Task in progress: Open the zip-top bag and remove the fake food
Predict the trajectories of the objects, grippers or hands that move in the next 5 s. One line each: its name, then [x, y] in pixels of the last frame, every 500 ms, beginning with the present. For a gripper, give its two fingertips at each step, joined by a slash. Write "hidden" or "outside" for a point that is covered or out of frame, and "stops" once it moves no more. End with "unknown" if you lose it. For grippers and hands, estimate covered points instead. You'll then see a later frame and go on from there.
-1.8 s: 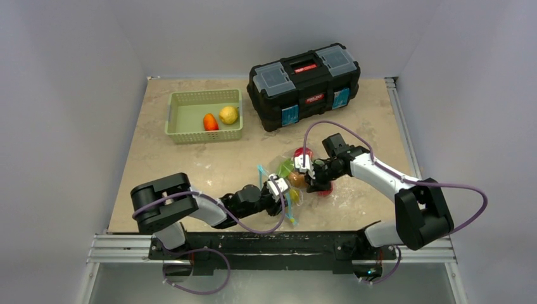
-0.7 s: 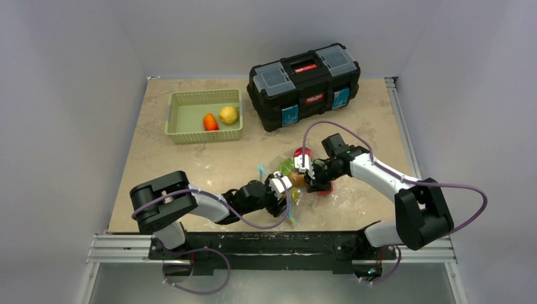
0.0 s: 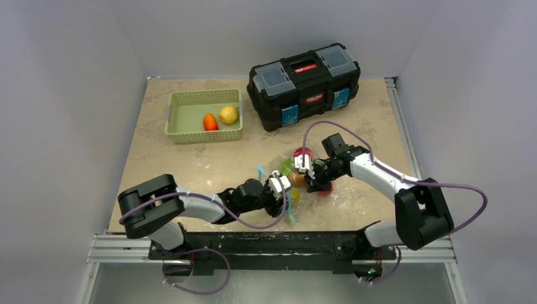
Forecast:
yellow-green starfruit: [292, 196] [280, 198] [264, 195] [249, 191] [238, 179] [229, 165] [225, 137] [219, 115] [219, 104] [219, 106] [218, 112]
robot's left gripper: [285, 192]/[291, 204] [273, 193]/[279, 205] [255, 194]/[263, 205] [239, 192]/[248, 201] [228, 184]/[239, 192] [221, 167]/[233, 173] [217, 143]/[230, 145] [211, 122]/[223, 121] [212, 111]/[224, 110] stops

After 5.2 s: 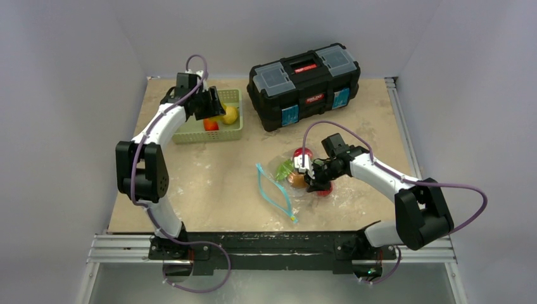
robot's left gripper: [213, 115]/[224, 113] [213, 118]/[224, 115] [213, 118]/[224, 115] [208, 117]/[226, 113] [203, 112]/[221, 108] [198, 116]/[219, 112] [192, 124]/[213, 119] [196, 142]/[215, 136] [207, 161]/[224, 158] [216, 174]/[233, 175] [223, 186]/[240, 189]

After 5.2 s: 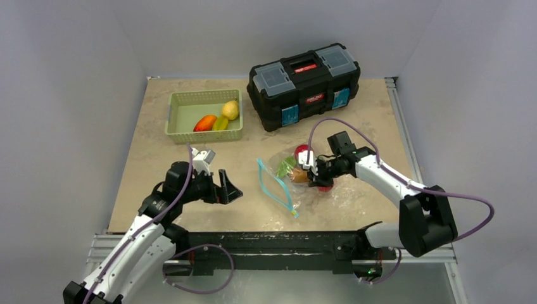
clear zip-top bag with blue seal: [301, 180] [301, 180] [301, 181] [301, 182] [301, 183] [300, 186] [299, 188] stops
robot's left gripper: [224, 190]/[242, 193] [226, 195]/[244, 198] [230, 195]/[247, 198] [240, 193]/[256, 199] [251, 193]/[264, 204] [260, 189]/[269, 202] [264, 189]/[273, 204] [260, 183]/[271, 199] [242, 183]/[260, 202] [250, 191]/[261, 207] [263, 185]/[271, 199]
robot's right gripper: [309, 185]/[309, 184] [309, 186]/[309, 180] [311, 180]/[310, 165] [303, 178]/[300, 163] [304, 179]/[302, 168] [300, 179]/[298, 171] [299, 182]/[296, 171] [303, 183]/[299, 171] [303, 184]/[300, 172] [306, 182]/[303, 172] [303, 182]/[302, 178]

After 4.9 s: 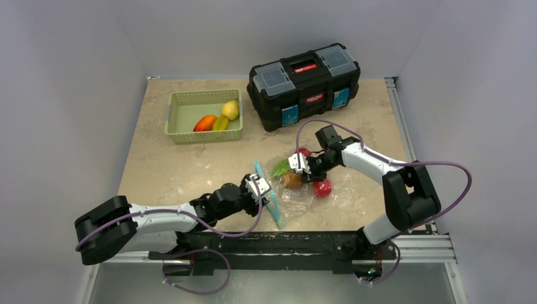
brown oval fake fruit: [292, 180] [289, 184] [286, 188] [285, 189] [284, 190] [283, 190] [278, 192] [273, 195] [261, 199] [254, 200] [249, 201]
robot's left gripper: [260, 186]/[269, 200] [266, 183]/[275, 198] [270, 179]/[280, 195] [272, 180]/[282, 197] [273, 185]/[281, 201] [273, 186]/[281, 200] [269, 186]/[278, 200] [263, 192]/[272, 205] [252, 196]/[262, 207] [244, 197]/[256, 207] [237, 201]/[250, 209]
robot's right gripper: [304, 182]/[303, 176] [300, 184]/[300, 182] [297, 188]/[296, 185] [294, 190]/[293, 189] [293, 190]/[293, 190] [293, 191]/[293, 190] [295, 189]/[294, 188] [297, 187]/[296, 186] stops

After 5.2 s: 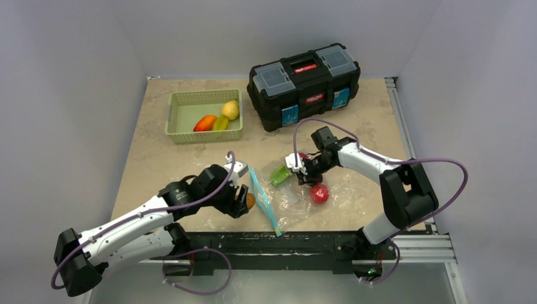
brown oval fake fruit: [247, 201] [240, 201] [235, 197] [229, 186] [225, 171] [224, 156] [220, 137] [216, 116] [212, 108] [208, 110] [206, 113]
robot's left gripper: [234, 201]/[247, 209] [227, 203]/[241, 210] [220, 200]/[235, 207] [215, 191]/[230, 198] [210, 175]/[227, 180] [211, 162]/[227, 164] [210, 148]/[225, 147] [206, 126]/[221, 123] [205, 110]/[219, 106] [201, 116]/[214, 111] [198, 115]/[212, 108]

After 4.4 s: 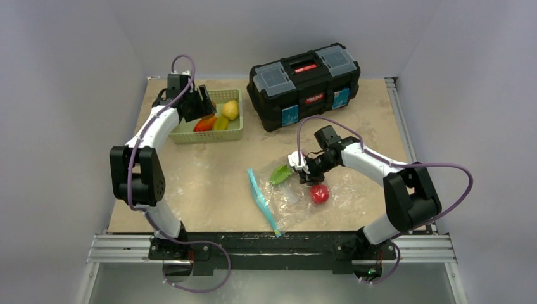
robot's left gripper: [201, 116]/[215, 111] [200, 115]/[213, 109] [189, 110]/[208, 100] [179, 122]/[200, 112] [189, 142]/[208, 135] [207, 168]/[225, 166] [214, 181]/[232, 181] [218, 187]/[236, 189] [221, 192]/[239, 194] [224, 199]/[242, 201] [225, 203]/[243, 205]

